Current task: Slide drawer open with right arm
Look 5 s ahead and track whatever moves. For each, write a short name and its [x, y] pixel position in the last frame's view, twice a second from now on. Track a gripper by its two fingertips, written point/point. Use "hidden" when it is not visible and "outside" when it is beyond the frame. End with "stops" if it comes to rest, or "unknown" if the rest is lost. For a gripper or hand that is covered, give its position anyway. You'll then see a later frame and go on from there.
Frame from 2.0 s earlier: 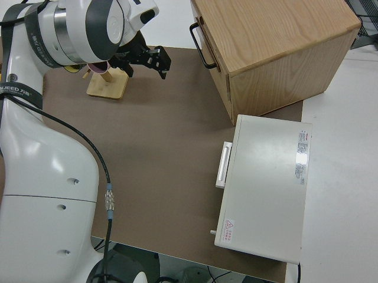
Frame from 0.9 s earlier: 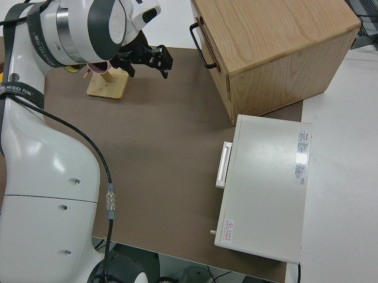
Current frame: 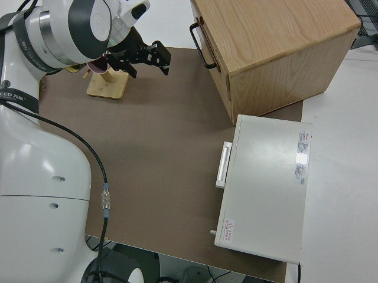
wooden drawer with black handle: [253, 30] [253, 30] [253, 30] [253, 30] [253, 30] [253, 30] [253, 30] [253, 30] [253, 30] [244, 34] [234, 38]
robot's right gripper: [166, 70]/[137, 75] [162, 56]/[139, 71] [166, 36]/[153, 58] [173, 24]/[167, 50] [177, 29]/[178, 52] [191, 23]/[194, 46] [194, 22]/[198, 44] [199, 22]/[204, 40] [200, 28]/[203, 37] [202, 35]/[203, 38] [190, 41]/[191, 43]

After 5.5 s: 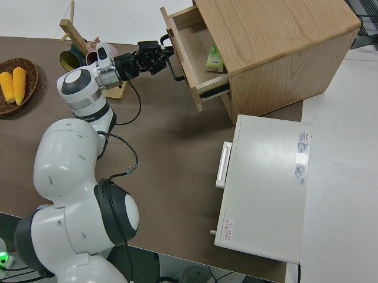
wooden drawer with black handle: [224, 42] [208, 49] [191, 55] [181, 60] [175, 62] stops
small green carton: [216, 60] [200, 66] [184, 73] [173, 77] [167, 80] stops
robot's right gripper: [175, 47]/[176, 49] [156, 56]/[157, 58] [141, 62]/[142, 64] [129, 68]/[130, 70] [122, 71]/[123, 73] [121, 72]/[123, 74] [110, 69]/[118, 82] [106, 68]/[117, 84] [103, 67]/[108, 83] [93, 65]/[90, 79] [109, 68]/[90, 75]

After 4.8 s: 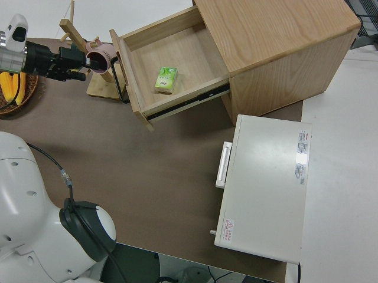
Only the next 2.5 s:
robot's right gripper: [97, 67]/[86, 78] [122, 65]/[98, 71] [149, 68]/[118, 72] [181, 70]/[147, 72] [179, 71]/[145, 74] [176, 72]/[143, 74]

